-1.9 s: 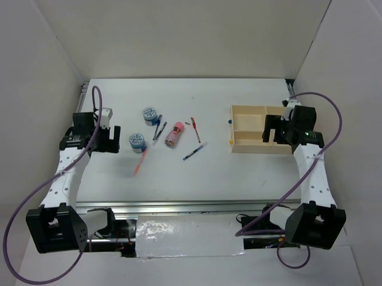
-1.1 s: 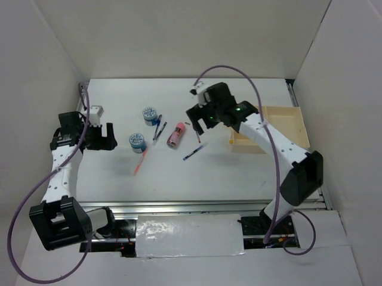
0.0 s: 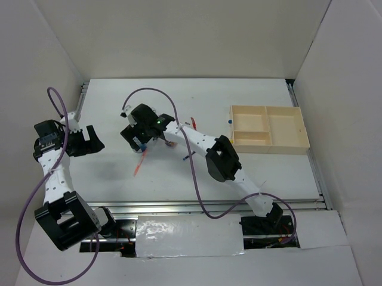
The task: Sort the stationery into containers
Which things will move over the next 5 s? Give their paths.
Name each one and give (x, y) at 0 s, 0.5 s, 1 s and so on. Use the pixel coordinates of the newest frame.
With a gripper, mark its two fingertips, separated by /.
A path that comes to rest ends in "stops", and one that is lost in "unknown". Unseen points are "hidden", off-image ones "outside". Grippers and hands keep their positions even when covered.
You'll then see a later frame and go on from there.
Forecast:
blue jar with patterned lid: (138, 144) (139, 144) (139, 145) (224, 101) (278, 100) (287, 122) (282, 126) stops
blue jar with patterned lid: (150, 116) (150, 116) (150, 116) (150, 116) (150, 116) (150, 116) (150, 116) (151, 116) (151, 115) (151, 110) (195, 154)
robot's left gripper: (85, 148)/(103, 145) (86, 150)/(103, 147) (85, 150)/(103, 147) (94, 144)/(111, 143) (116, 135)/(134, 137) (127, 124)/(144, 127) (139, 116)/(155, 119) (141, 112)/(157, 115) (143, 115)/(155, 117) (140, 106)/(152, 111) (195, 157)/(200, 171)
robot's right gripper: (132, 148)/(144, 135) (132, 150)/(143, 139) (133, 149)/(142, 139) (179, 88)/(193, 83) (284, 109)/(299, 113) (280, 119)/(294, 123) (276, 123)/(289, 126) (274, 122)/(288, 125) (273, 119)/(290, 123) (273, 101)/(294, 100) (259, 127)/(278, 122)

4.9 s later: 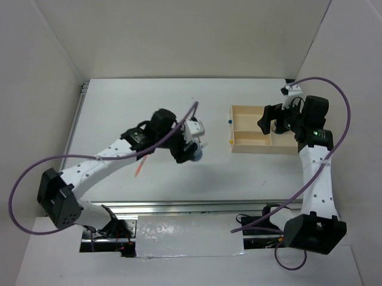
blue jar with patterned lid: (195, 152) (199, 163) (200, 167) (200, 167) (200, 168) (210, 163) (260, 146) (296, 135) (293, 137) stops
robot's left gripper: (189, 142)/(195, 157) (200, 165)/(205, 177) (196, 146)/(204, 162) (124, 115)/(139, 117) (125, 122)/(139, 123) (125, 121)/(139, 122) (142, 119)/(156, 123) (144, 120)/(159, 124) (152, 129)/(167, 135) (171, 122)/(183, 129) (175, 130)/(182, 134)
robot's right gripper: (259, 122)/(278, 117) (257, 145)/(275, 138) (240, 156)/(254, 143) (198, 165)/(209, 151) (192, 173)/(202, 158) (202, 165)/(211, 155) (274, 121)/(289, 119) (289, 132)/(304, 133) (285, 137)/(301, 138) (278, 122)/(297, 123) (250, 127)/(269, 119)

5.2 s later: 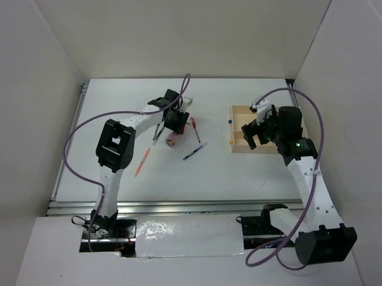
clear tube with pink cap: (176, 134) (178, 133) (179, 133) (179, 135) (185, 139) (192, 148) (196, 151) (196, 151) hidden hidden (248, 137)
robot's left gripper: (175, 130)/(182, 133) (176, 130)/(184, 133) (176, 131)/(185, 134) (176, 134)/(184, 136) (186, 135)/(190, 133) (199, 150)/(202, 146) (202, 154)/(205, 150) (203, 154)/(206, 151) (192, 144)/(198, 137) (165, 125)/(173, 119) (164, 129)/(173, 125)
robot's right gripper: (244, 136)/(261, 123) (232, 133)/(247, 117) (227, 134)/(243, 122) (226, 134)/(243, 125) (210, 152)/(216, 130) (200, 163)/(195, 142) (195, 165)/(188, 148) (191, 161)/(187, 152) (196, 163)/(192, 152) (228, 128)/(230, 116) (238, 140)/(240, 129)

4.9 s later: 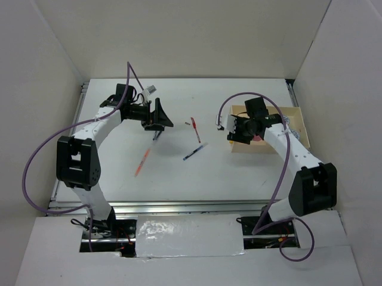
orange pen: (142, 161) (142, 161) (142, 161) (142, 161) (142, 161) (144, 162) (150, 153) (170, 119) (181, 124) (180, 122) (181, 119)
robot's left gripper: (164, 129)/(173, 125) (164, 130)/(173, 126) (158, 130)/(169, 127) (141, 129)/(150, 129) (132, 151)/(138, 153) (144, 158)/(149, 160) (150, 155)/(152, 155) (171, 109)/(172, 109) (181, 116)/(181, 115) (181, 113)/(181, 113) (180, 111)/(180, 111)
robot's right gripper: (238, 139)/(239, 128) (243, 142)/(244, 132) (245, 143)/(246, 131) (241, 133)/(245, 120) (224, 120)/(232, 114) (230, 122)/(240, 122) (227, 125)/(235, 125) (206, 122)/(211, 120) (183, 119)/(187, 116) (178, 124)/(180, 122) (179, 122)/(180, 122)

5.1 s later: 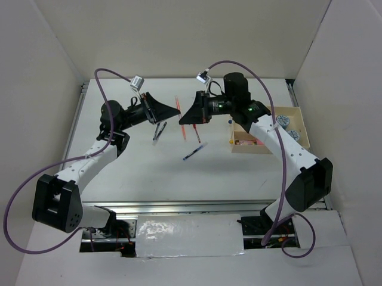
orange pen: (181, 119) (230, 96) hidden hidden (248, 123) (249, 123) (250, 122) (250, 122) (250, 122) hidden (250, 122)
pen with blue grip: (158, 127) (158, 127) (158, 127) (158, 127) (158, 127) (157, 127) (154, 127) (150, 120) (164, 101) (170, 100) (179, 102)
robot's left gripper: (180, 111)/(180, 110) (150, 104)/(157, 98) (152, 117)/(165, 117) (153, 120)/(165, 121) (148, 118)/(156, 119) (156, 114)/(162, 115) (157, 119)/(162, 120) (149, 112)/(149, 112) (158, 78)/(158, 78) (170, 86)/(170, 86) (170, 85)/(169, 83)
robot's right gripper: (180, 121)/(180, 121) (226, 101)/(226, 101) (260, 112)/(260, 112) (252, 117)/(252, 117) (250, 123)/(250, 122) (250, 124)/(253, 118) (241, 101)/(246, 97) (215, 96)/(221, 93) (180, 98)/(185, 95) (170, 99)/(175, 96) (169, 101)/(170, 101)

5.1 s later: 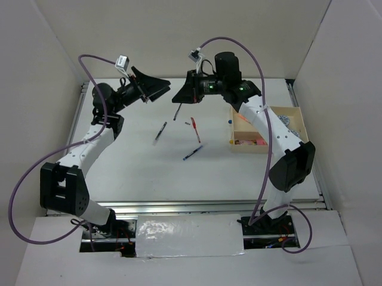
pen with blue grip: (182, 102) (234, 99) (251, 113) (251, 121) (252, 125) stops
robot's left gripper: (169, 87)/(169, 81) (143, 100)/(156, 96) (148, 114)/(163, 114) (147, 115)/(162, 115) (154, 118)/(165, 120) (156, 132)/(165, 135) (158, 124)/(163, 126) (149, 133)/(157, 135) (148, 131)/(155, 132) (157, 135)/(162, 136) (158, 135)/(159, 136)
robot's right gripper: (173, 100)/(174, 99) (235, 95)/(236, 94) (247, 115)/(248, 114) (253, 122)/(254, 116) (248, 108)/(251, 102) (237, 103)/(242, 97) (230, 121)/(234, 115) (229, 120)/(233, 114) (227, 121)/(231, 115) (227, 122)/(230, 116) (221, 132)/(228, 118)

